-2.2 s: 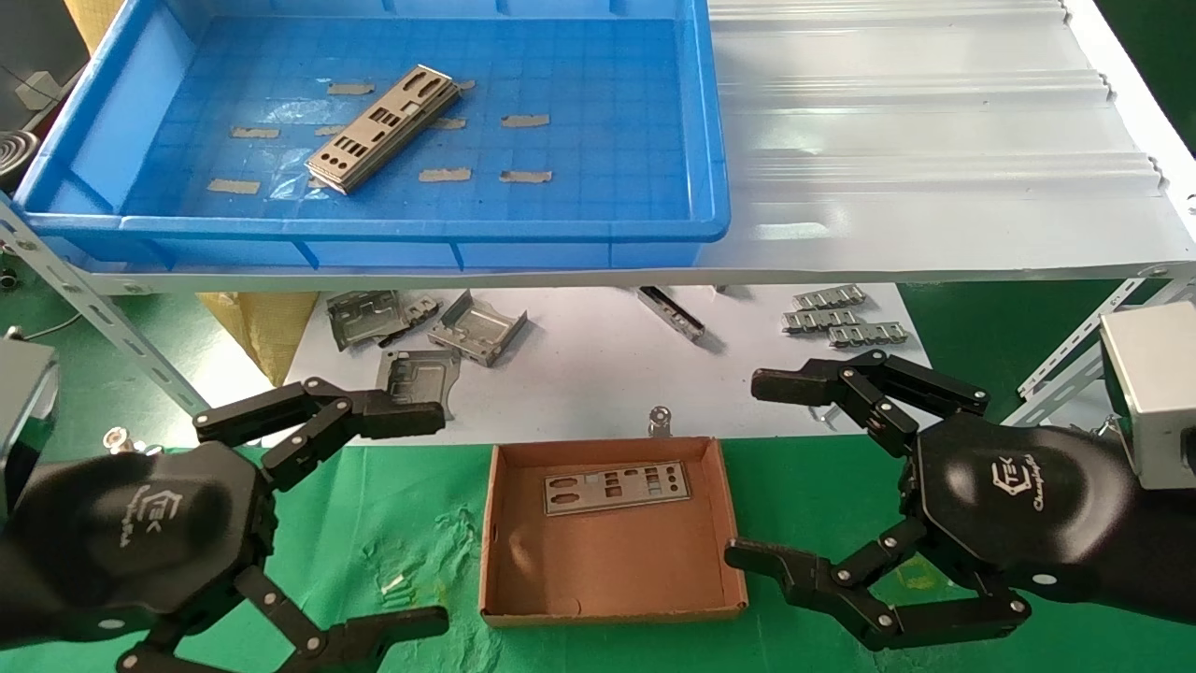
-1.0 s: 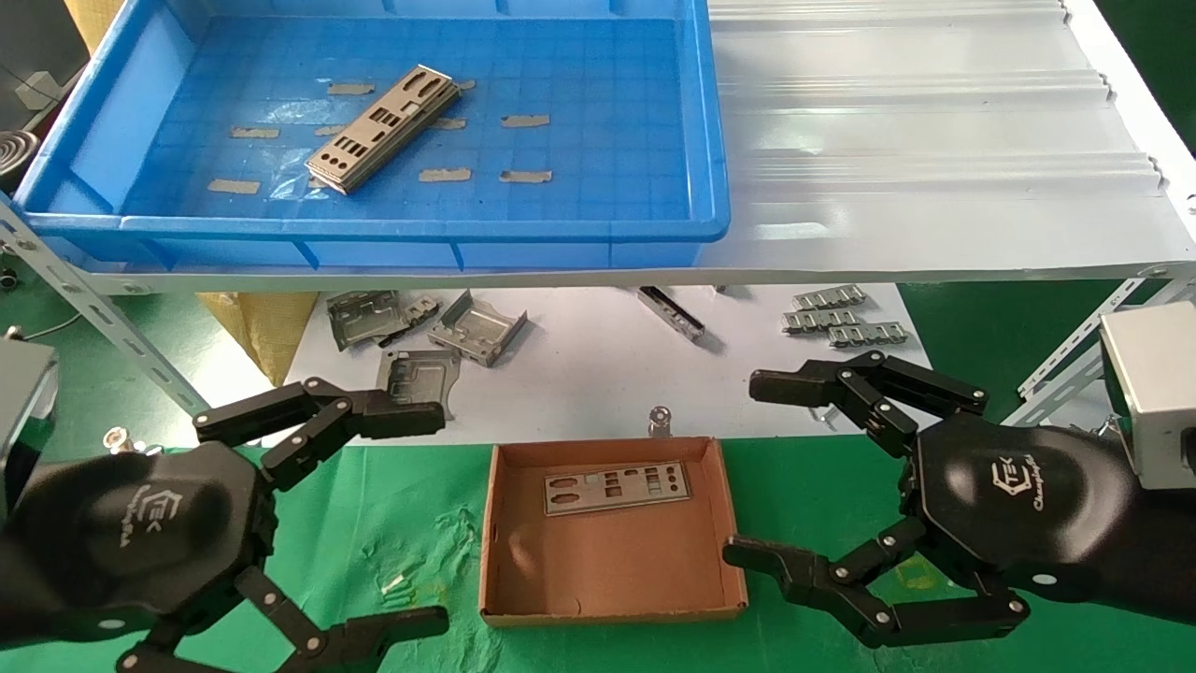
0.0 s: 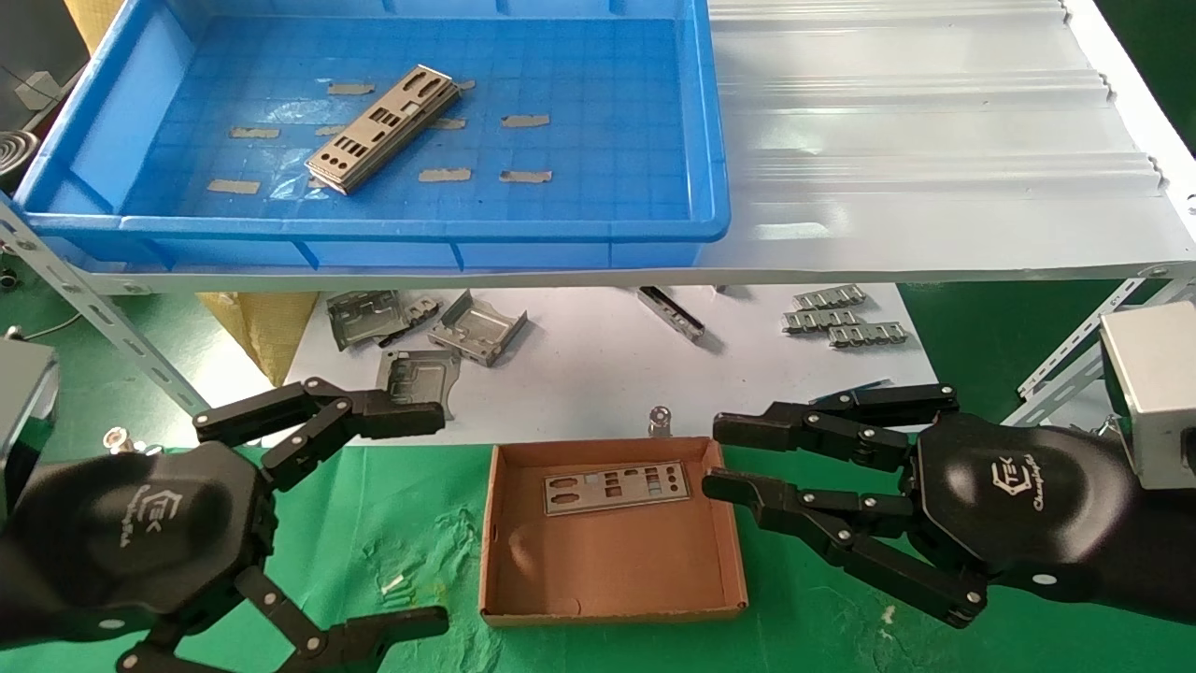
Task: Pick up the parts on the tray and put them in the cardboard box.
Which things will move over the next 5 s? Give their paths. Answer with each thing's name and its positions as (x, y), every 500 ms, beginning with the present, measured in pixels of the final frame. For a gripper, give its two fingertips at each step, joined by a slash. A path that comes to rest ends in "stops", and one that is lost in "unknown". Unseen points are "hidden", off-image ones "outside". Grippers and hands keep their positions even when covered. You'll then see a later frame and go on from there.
metal I/O shield plate: (383, 125) (383, 125) (383, 125) (383, 125) (383, 125) (383, 125) (383, 125) (406, 136) (445, 153) (484, 171) (536, 297)
robot's left gripper: (432, 601)/(431, 438) (433, 478)/(419, 340) (465, 229)/(426, 138) (470, 72)/(412, 21) (440, 75)/(377, 39) (441, 100)/(381, 62) (435, 98)/(375, 62) (428, 98)/(382, 70) (426, 68)/(400, 52) (503, 55)/(483, 32) (581, 319)/(578, 281)
robot's right gripper: (711, 492)/(720, 417) (708, 462)/(710, 442) (708, 456)/(710, 448) (708, 456)/(710, 448) (708, 456)/(710, 448) (708, 458)/(710, 446) (709, 479)/(715, 427) (720, 520)/(733, 398) (733, 545)/(748, 383) stops

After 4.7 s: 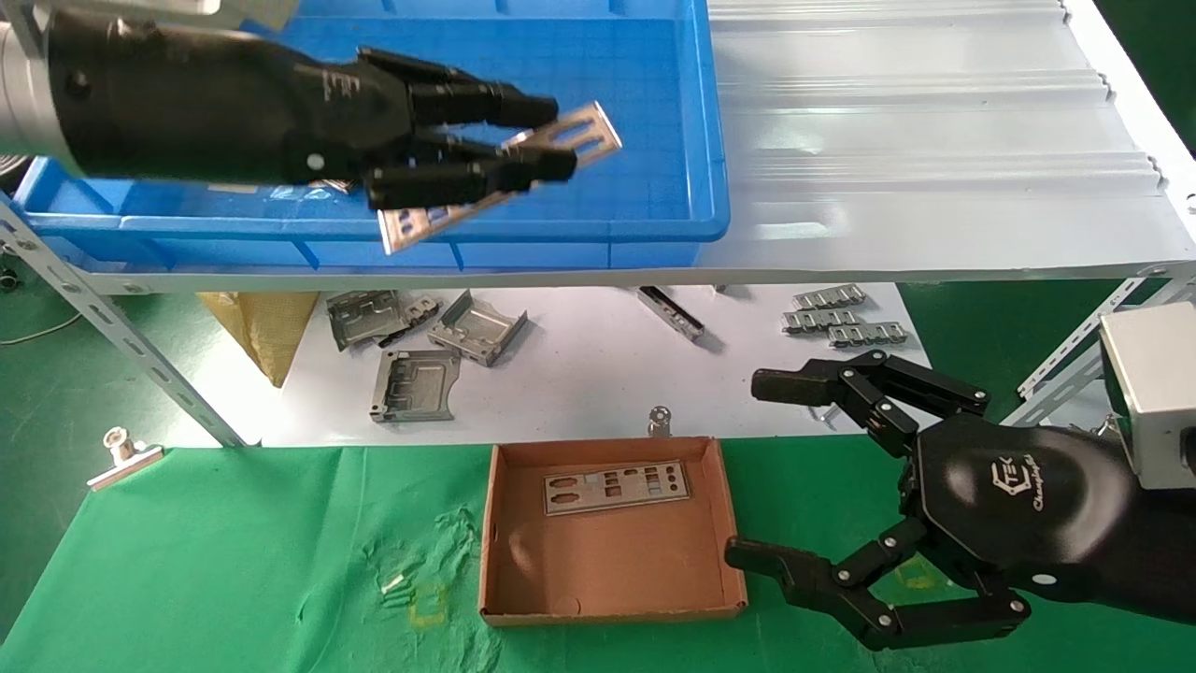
metal I/O shield plate: (499, 178) (560, 377) (608, 534) (604, 521) (599, 507) stops
robot's left gripper: (550, 124)/(536, 95) (601, 448)/(601, 410) (632, 536)/(633, 502) (638, 526)/(640, 493) (655, 530)/(655, 479) (693, 579)/(688, 483) (684, 575)/(675, 466) (630, 536)/(616, 428) (561, 516)/(546, 403) (490, 534)/(479, 403) (433, 603)/(433, 439)

